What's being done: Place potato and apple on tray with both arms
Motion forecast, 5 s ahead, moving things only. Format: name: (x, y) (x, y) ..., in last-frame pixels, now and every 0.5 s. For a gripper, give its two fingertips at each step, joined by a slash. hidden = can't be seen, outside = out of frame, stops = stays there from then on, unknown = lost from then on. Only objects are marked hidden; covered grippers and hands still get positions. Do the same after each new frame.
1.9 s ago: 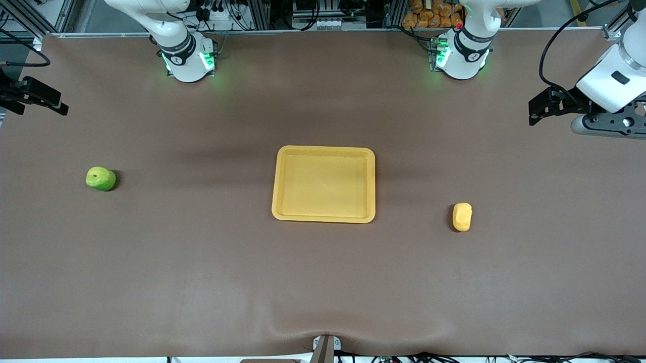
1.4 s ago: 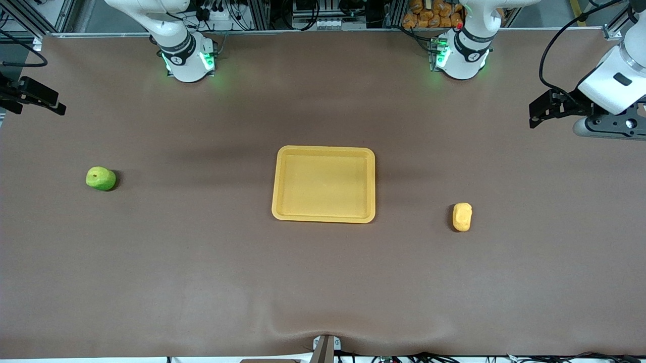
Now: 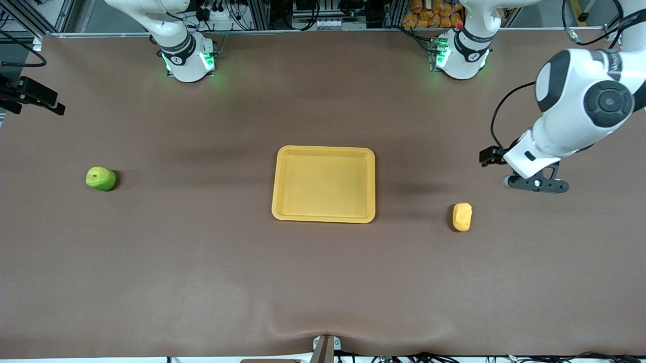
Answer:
yellow potato: (462, 217) (462, 217) (462, 217) (462, 217) (462, 217) (462, 217) (462, 217) (462, 220) (463, 222) (456, 219) (438, 212)
robot's left gripper: (486, 167)/(520, 171) (474, 184)/(505, 186) (463, 203)/(491, 205) (456, 213)/(483, 215) (453, 216)/(479, 218) (452, 218)/(478, 220) (453, 219)/(476, 222) (455, 223)/(470, 225) (454, 225)/(469, 226) (457, 222)/(473, 223) (432, 216)/(449, 216)
robot's right gripper: (22, 110)/(63, 111) (19, 111)/(59, 112) outside/(35, 123) outside/(26, 132) outside/(31, 152) (0, 167)/(37, 171) (26, 177)/(56, 181) (46, 179)/(74, 183) (71, 178)/(96, 182) (82, 174)/(105, 178) (89, 174)/(110, 178)

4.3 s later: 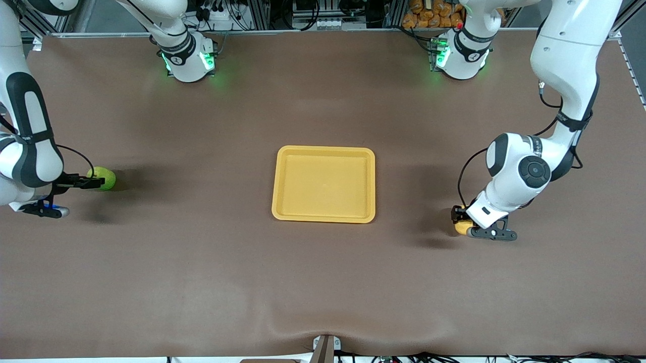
yellow potato: (464, 222) (447, 215) (415, 202) (373, 188) (359, 182) stops
green apple: (101, 178) (101, 178) (103, 174) (102, 173) (105, 180) (123, 183) (147, 183) (178, 183) (216, 181) (246, 179) (267, 177)
robot's left gripper: (457, 224)/(472, 225) (449, 219)/(466, 219) (406, 208)/(424, 208) (366, 195)/(383, 196) (353, 186)/(368, 187) (351, 183)/(366, 184) (349, 183)/(367, 183) (341, 187)/(368, 187) (392, 218)/(424, 214) (454, 227)/(490, 224) (473, 202)/(507, 198)
robot's right gripper: (78, 176)/(102, 180) (86, 175)/(109, 178) (92, 172)/(112, 175) (91, 169)/(113, 172) (94, 176)/(117, 179) (111, 179)/(135, 182) (129, 180)/(153, 184) (164, 178)/(188, 184) (204, 173)/(228, 182) (242, 173)/(263, 184) (273, 168)/(293, 181)

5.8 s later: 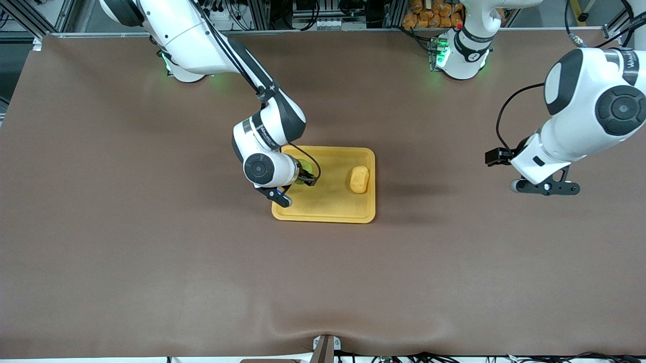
robot's left gripper: (492, 166)/(528, 168) (503, 157)/(540, 158) (532, 148)/(573, 148) (546, 132)/(590, 134) (539, 126)/(580, 129) (542, 133)/(585, 136) (546, 129)/(590, 133) (548, 129)/(592, 133) (544, 129)/(587, 132) (544, 131)/(588, 134) (545, 134)/(589, 139)
robot's right gripper: (292, 164)/(311, 176) (289, 165)/(308, 178) (284, 167)/(305, 181) (277, 170)/(300, 186) (256, 185)/(279, 203) (212, 199)/(234, 221) (160, 191)/(188, 207) (104, 178)/(138, 187) (45, 153)/(85, 154) (18, 124)/(59, 125) (23, 115)/(64, 115)

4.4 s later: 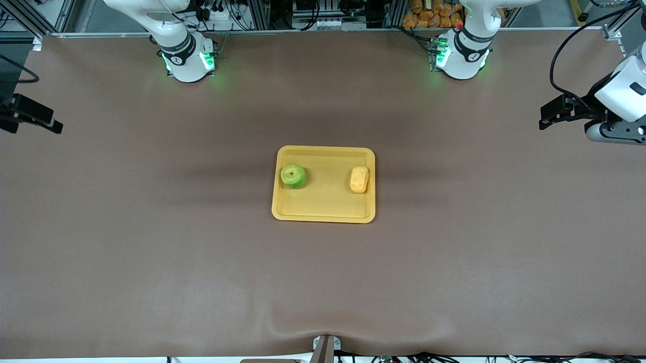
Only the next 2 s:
robot's right gripper: (19, 130)/(60, 130) (20, 114)/(61, 115) (24, 109)/(66, 109) (17, 110)/(60, 109) (18, 110)/(61, 109)

